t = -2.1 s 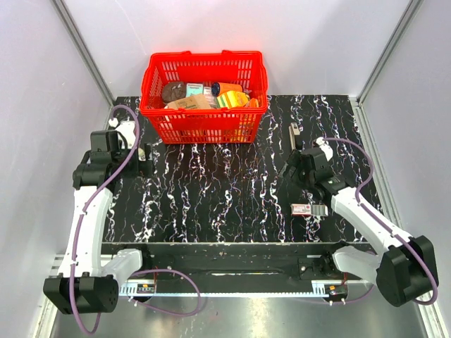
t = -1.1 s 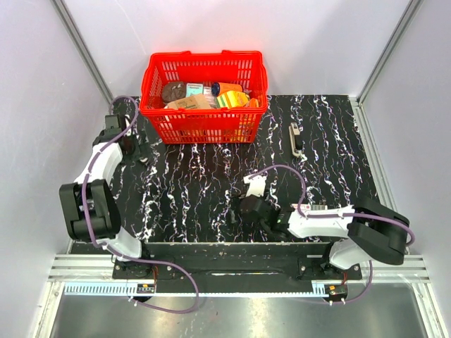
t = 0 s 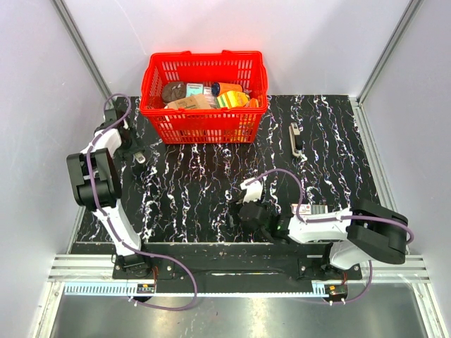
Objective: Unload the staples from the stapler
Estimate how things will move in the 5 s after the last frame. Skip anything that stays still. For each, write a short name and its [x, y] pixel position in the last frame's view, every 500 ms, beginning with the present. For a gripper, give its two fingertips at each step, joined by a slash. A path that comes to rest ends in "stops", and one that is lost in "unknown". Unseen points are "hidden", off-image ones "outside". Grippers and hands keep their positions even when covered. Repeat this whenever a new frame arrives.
pale green and white stapler: [137, 153] [145, 163] [168, 178] [187, 186] [192, 192] [192, 193] hidden hidden [192, 193] [189, 188] [184, 180]
robot's left gripper: [129, 158]/[142, 153] [136, 161]/[142, 159] [159, 182]/[166, 183] [183, 194]/[188, 197] [183, 186]/[198, 191] [140, 174]/[157, 176] [130, 183]/[150, 186] [126, 186]/[148, 190] [126, 186]/[148, 190] [143, 183]/[161, 187] [158, 181]/[172, 193]
robot's right gripper: [229, 210]/[248, 204] [226, 209]/[245, 202] [225, 207]/[244, 200] [232, 206]/[254, 202] [225, 202]/[248, 199] [184, 188]/[207, 187] [187, 193]/[207, 193] [190, 190]/[199, 191] [192, 191]/[199, 192] [191, 187]/[198, 189] [186, 182]/[192, 184]

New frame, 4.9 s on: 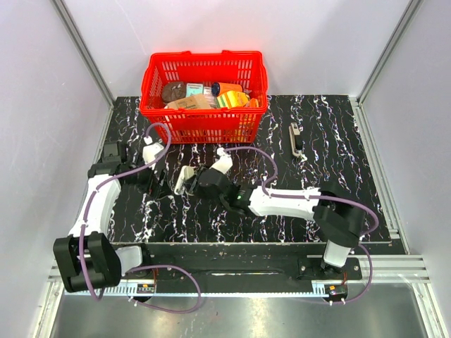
pale green and white stapler: [185, 180] [183, 181] [181, 180] [181, 181] [185, 188] [189, 194] [187, 192] [184, 190] [183, 192] [187, 192] [190, 192]
robot's left gripper: [158, 180]/[172, 192] [164, 189]/[174, 201] [168, 193]/[173, 204] [171, 196]/[172, 197] [167, 197]/[168, 198] [170, 189]/[170, 191] [167, 182]/[168, 184] [165, 179]/[165, 180] [164, 181]/[164, 183] [164, 179]/[164, 181] [164, 168]/[165, 169]
robot's right gripper: [185, 183]/[192, 185] [186, 183]/[191, 185] [184, 182]/[189, 185] [182, 184]/[187, 187] [185, 196]/[190, 198] [190, 203]/[196, 202] [192, 204]/[197, 202] [190, 205]/[196, 202] [191, 207]/[196, 205] [191, 208]/[196, 205] [187, 200]/[193, 198]

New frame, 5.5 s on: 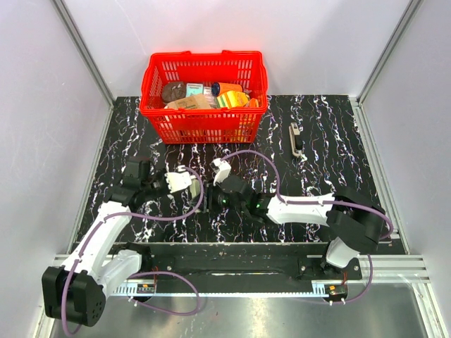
pale green and white stapler: [194, 192] [194, 193] [191, 192] [192, 192] [194, 193] [192, 196] [192, 196] [190, 194] [193, 193] [188, 193] [175, 191]
robot's left gripper: [171, 182]/[171, 184] [172, 188]/[173, 190] [176, 193]/[177, 195] [176, 191]/[177, 192] [172, 181]/[173, 182] [172, 190]/[172, 191] [178, 201]/[178, 202] [174, 193]/[174, 195] [172, 182]/[173, 183] [182, 192]/[185, 197] [122, 147]/[149, 155]
robot's right gripper: [191, 202]/[197, 200] [191, 202]/[196, 201] [187, 201]/[192, 200] [187, 199]/[192, 197] [191, 204]/[196, 203] [191, 209]/[195, 207] [189, 207]/[193, 205] [187, 204]/[191, 202] [189, 210]/[194, 207] [185, 202]/[191, 200] [181, 204]/[188, 201]

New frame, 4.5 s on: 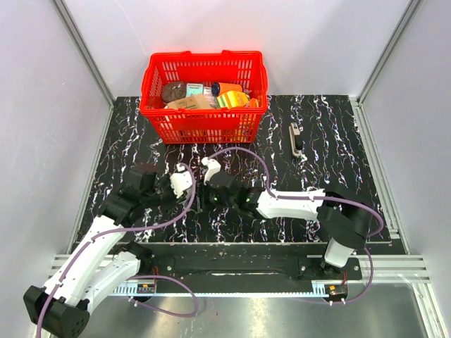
pale green and white stapler: [189, 193] [175, 191] stops
beige and black stapler: [296, 139] [296, 139] [296, 139] [296, 139] hidden [296, 139] [295, 139] [295, 139] [271, 165] [246, 190] [237, 191]
robot's left gripper: [183, 193]/[185, 197] [126, 147]/[152, 157] [120, 158]/[144, 161] [123, 164]/[147, 168] [132, 165]/[155, 171] [159, 170]/[179, 181] [165, 174]/[184, 187] [165, 177]/[183, 190] [169, 177]/[187, 192] [188, 178]/[203, 194] [206, 192]/[217, 206]
robot's right gripper: [187, 204]/[192, 202] [181, 202]/[187, 200] [171, 200]/[177, 198] [171, 201]/[188, 196] [219, 152]/[242, 149] [285, 143]/[307, 145] [289, 140]/[307, 141] [295, 139]/[300, 140] [273, 161]/[278, 161] [248, 193]/[254, 194] [242, 190]/[247, 193]

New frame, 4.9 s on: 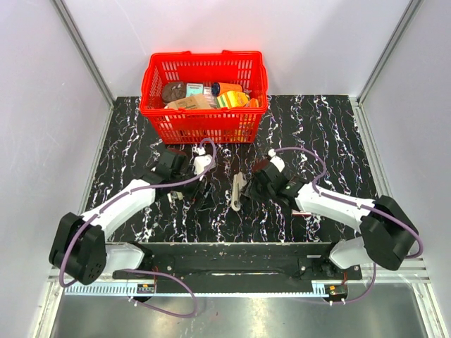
beige and black stapler: [238, 192] [231, 188] [227, 180] [228, 179] [232, 176] [229, 172] [230, 169] [232, 168] [235, 166] [227, 168] [226, 169]
robot's left gripper: [204, 191]/[215, 205] [215, 200]/[224, 214] [219, 195]/[227, 206] [220, 199]/[224, 204] [218, 194]/[218, 195] [212, 192]/[213, 193] [215, 189]/[215, 189] [214, 182]/[214, 183] [206, 168]/[207, 169] [197, 166]/[198, 167] [195, 163]/[195, 165]
robot's right gripper: [242, 192]/[248, 194] [235, 189]/[239, 191] [231, 187]/[235, 190] [230, 187]/[234, 190] [226, 190]/[230, 192] [220, 186]/[225, 189] [216, 186]/[221, 189] [223, 188]/[228, 190] [231, 191]/[237, 191] [234, 197]/[240, 195] [240, 197]/[246, 196]

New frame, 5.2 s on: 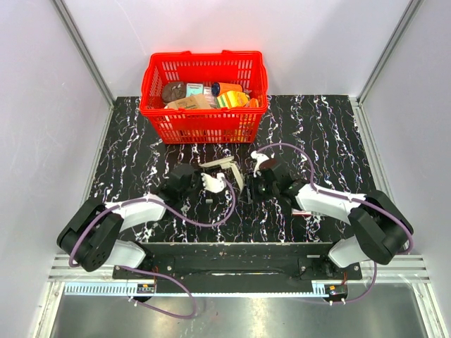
beige and black stapler: [225, 170] [248, 154] [255, 156] [263, 160] hidden hidden hidden [267, 164] stops
robot's left gripper: [196, 164]/[197, 166] [227, 171]/[228, 173] [218, 176]/[225, 189] [191, 158]/[201, 171] [174, 166]/[186, 178] [169, 168]/[182, 180] [166, 173]/[179, 185] [163, 178]/[177, 191] stops
robot's right gripper: [240, 197]/[247, 195] [232, 175]/[238, 176] [248, 166]/[253, 168] [261, 151]/[267, 151] [269, 144]/[275, 144] [268, 160]/[274, 162] [259, 171]/[272, 174] [266, 169]/[288, 177] [310, 184]/[328, 199] [317, 189]/[336, 204] [316, 194]/[332, 208]

